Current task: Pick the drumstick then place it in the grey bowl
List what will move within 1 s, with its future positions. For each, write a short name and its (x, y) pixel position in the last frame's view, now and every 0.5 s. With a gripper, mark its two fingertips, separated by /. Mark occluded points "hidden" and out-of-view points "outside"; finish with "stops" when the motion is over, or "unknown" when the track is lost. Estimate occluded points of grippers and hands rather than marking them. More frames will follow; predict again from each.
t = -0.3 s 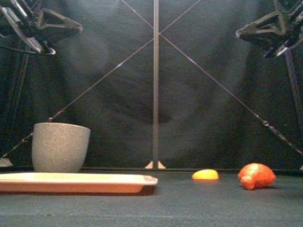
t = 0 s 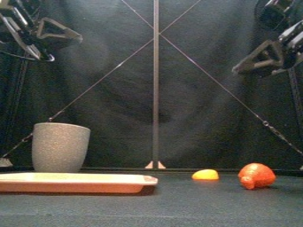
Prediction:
left gripper: (82, 39)/(80, 37) (84, 48)/(83, 46) (84, 50)/(82, 48)
right gripper: (233, 72)/(234, 70) (252, 131)/(249, 129) (250, 150)/(238, 148)

